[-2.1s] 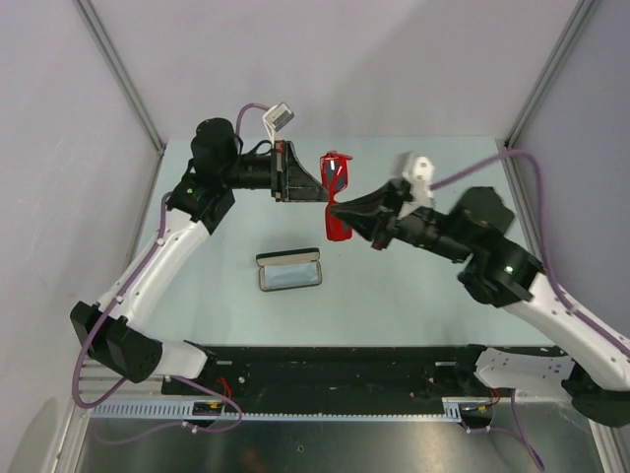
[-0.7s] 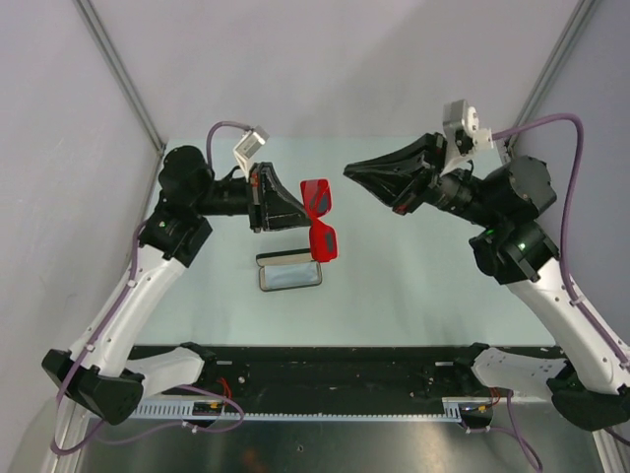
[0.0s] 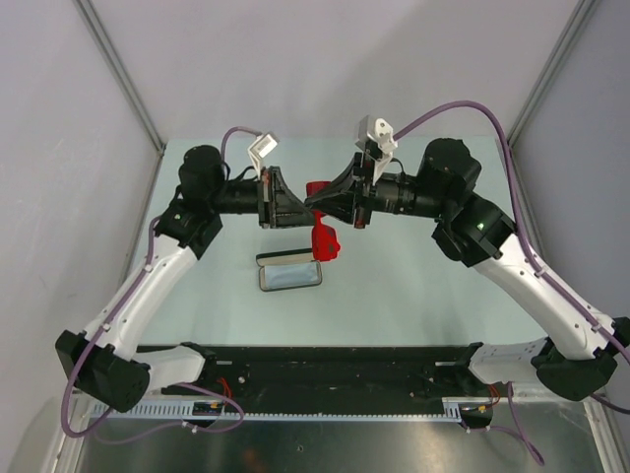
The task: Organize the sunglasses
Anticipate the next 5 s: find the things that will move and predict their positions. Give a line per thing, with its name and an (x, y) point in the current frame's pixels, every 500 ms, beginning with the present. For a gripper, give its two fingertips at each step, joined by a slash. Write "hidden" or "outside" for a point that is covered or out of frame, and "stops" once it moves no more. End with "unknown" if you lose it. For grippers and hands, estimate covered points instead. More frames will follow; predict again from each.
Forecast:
red sunglasses: (322, 221) (322, 214) (310, 207) (278, 200) (258, 199) (254, 202) (254, 202) (253, 203) (261, 199) (286, 187) (290, 215)
robot's left gripper: (320, 220)/(320, 220) (320, 215)/(320, 215) (308, 205)/(308, 205) (273, 199)/(273, 199) (256, 205)/(256, 205) (254, 206)/(254, 206) (254, 206)/(254, 206) (254, 205)/(254, 205) (250, 213)/(261, 198) (212, 207)/(230, 187) (264, 186)/(282, 203)
robot's right gripper: (305, 201)/(305, 201) (307, 209)/(307, 209) (303, 202)/(315, 182) (296, 202)/(307, 190) (273, 211)/(286, 197) (263, 215)/(280, 195) (267, 209)/(277, 198) (269, 205)/(272, 202) (272, 204)/(273, 202) (292, 197)/(293, 196) (298, 232)/(298, 231)

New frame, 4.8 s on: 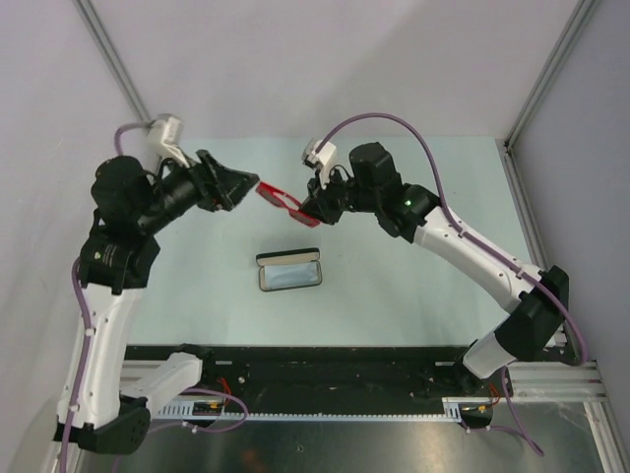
red sunglasses: (288, 204) (293, 238) (297, 272) (301, 296) (304, 305) (307, 308) (310, 310) (310, 310) (307, 309) (305, 310) (298, 301)
robot's left gripper: (237, 172)/(258, 176) (292, 234)/(296, 250) (313, 282)/(314, 289) (307, 295)/(311, 306) (306, 294)/(313, 312) (311, 305)/(315, 320) (313, 306)/(317, 325) (314, 305)/(317, 316) (315, 305)/(316, 310) (316, 310)/(316, 310) (309, 305)/(309, 305)
robot's right gripper: (299, 210)/(300, 209) (309, 259)/(309, 258) (311, 288)/(312, 287) (318, 296)/(318, 295) (318, 304)/(318, 303) (319, 307)/(319, 306) (322, 309)/(323, 308) (322, 308)/(323, 307) (320, 304)/(320, 303) (319, 304)/(319, 299) (321, 280)/(325, 270)

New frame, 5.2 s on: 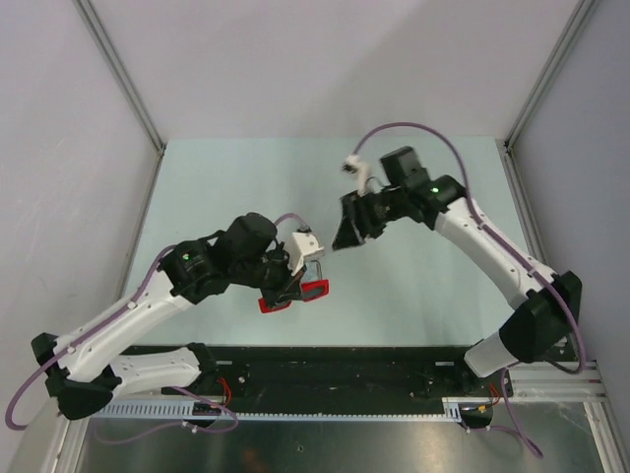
red sunglasses: (293, 296) (270, 271) (251, 252) (240, 240) (239, 238) (248, 238) (254, 243) (260, 246) (270, 250) (278, 248) (285, 247)
black glasses case: (289, 270) (289, 270) (289, 270) (289, 270) (289, 270) (289, 270) (288, 268) (282, 260) (278, 253) stops
robot's left gripper: (303, 294)/(303, 294) (284, 254)/(284, 254) (266, 241)/(266, 241) (239, 233)/(239, 233) (241, 231)/(241, 231) (254, 232)/(254, 232) (259, 238)/(259, 238) (265, 240)/(265, 240) (276, 245)/(276, 245) (288, 240)/(288, 240) (293, 237)/(293, 237)
robot's right gripper: (334, 248)/(344, 241) (314, 268)/(315, 268) (307, 281)/(311, 280) (293, 254)/(306, 238) (303, 249)/(313, 239) (308, 290)/(314, 286) (314, 290)/(319, 288) (310, 262)/(314, 261) (300, 240)/(304, 241) (313, 224)/(323, 227) (325, 228)/(336, 229)

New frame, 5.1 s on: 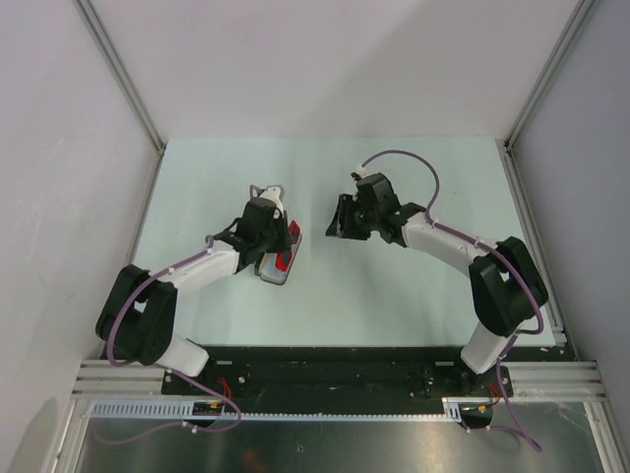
red sunglasses: (287, 246) (287, 250) (286, 252) (285, 252) (285, 252) (284, 253) (282, 255) (279, 257) stops
robot's left gripper: (292, 241)/(292, 241) (292, 245)/(292, 245) (291, 247)/(291, 247) (291, 247)/(291, 247) (288, 248)/(293, 248) (281, 248)/(292, 249) (275, 250)/(293, 251) (271, 254)/(293, 253) (266, 238)/(293, 235) (251, 233)/(275, 227) (257, 248)/(279, 242)
robot's right gripper: (328, 233)/(339, 234) (336, 233)/(348, 235) (338, 234)/(349, 236) (339, 234)/(350, 236) (338, 235)/(349, 236) (337, 235)/(348, 236) (335, 234)/(346, 235) (332, 236)/(343, 237) (320, 240)/(330, 241) (287, 248)/(296, 251) (289, 246)/(295, 250)

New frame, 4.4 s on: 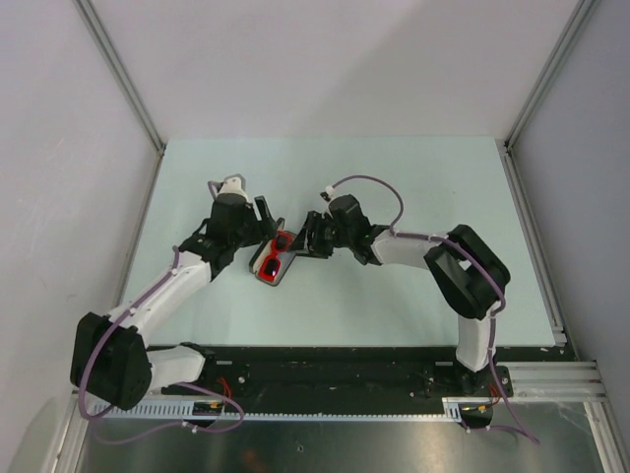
robot's left gripper: (251, 231)/(275, 225) (256, 246)/(279, 241) (259, 250)/(276, 246) (260, 251)/(274, 247) (262, 251)/(275, 248) (263, 251)/(275, 248) (265, 252)/(276, 248) stops
robot's right gripper: (288, 249)/(297, 252) (288, 245)/(295, 250) (288, 244)/(291, 247) (286, 241)/(288, 243) (285, 241)/(287, 243) (286, 242)/(286, 242) (289, 241)/(289, 241) (294, 239)/(294, 239) (296, 240)/(296, 240) stops

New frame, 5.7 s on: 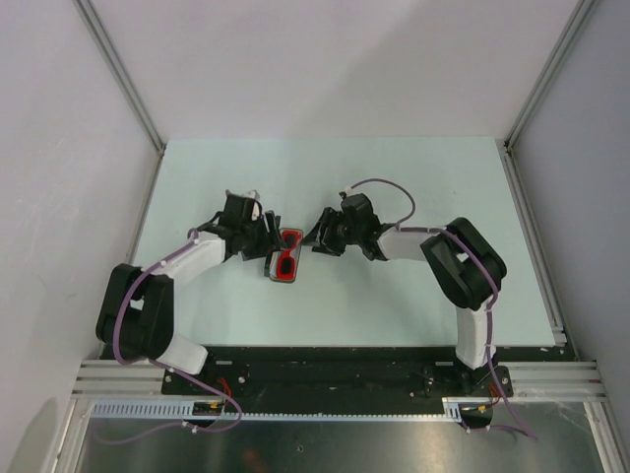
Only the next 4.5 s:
robot's left gripper: (266, 254)/(286, 247) (258, 238)/(284, 230) (266, 238)/(274, 235) (269, 242)/(273, 240) (278, 243)/(281, 243) (284, 245)/(288, 244) (290, 249)/(293, 248) (290, 253)/(294, 252) (280, 244)/(290, 241) (235, 216)/(267, 213)
robot's right gripper: (302, 243)/(312, 248) (305, 246)/(323, 250) (313, 256)/(324, 258) (304, 253)/(312, 255) (306, 257)/(306, 257) (305, 257)/(305, 257) (305, 257)/(305, 257) (304, 257)/(304, 257) (314, 240)/(323, 240) (329, 219)/(362, 217)

